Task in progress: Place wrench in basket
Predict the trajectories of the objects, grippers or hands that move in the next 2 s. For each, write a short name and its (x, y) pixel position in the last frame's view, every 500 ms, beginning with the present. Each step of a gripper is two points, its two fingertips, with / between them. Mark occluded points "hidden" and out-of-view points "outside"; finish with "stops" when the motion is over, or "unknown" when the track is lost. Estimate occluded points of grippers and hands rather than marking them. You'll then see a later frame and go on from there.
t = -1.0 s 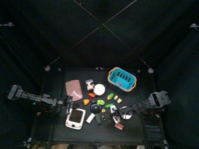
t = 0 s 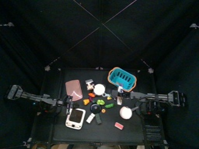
grey wrench: (110, 96) (116, 83) (122, 79) (122, 79) (122, 81)
robot's right gripper: (111, 98)/(111, 94) (117, 83)/(119, 80) (122, 80)/(124, 77) (122, 81)/(123, 79) (122, 82)/(125, 78)

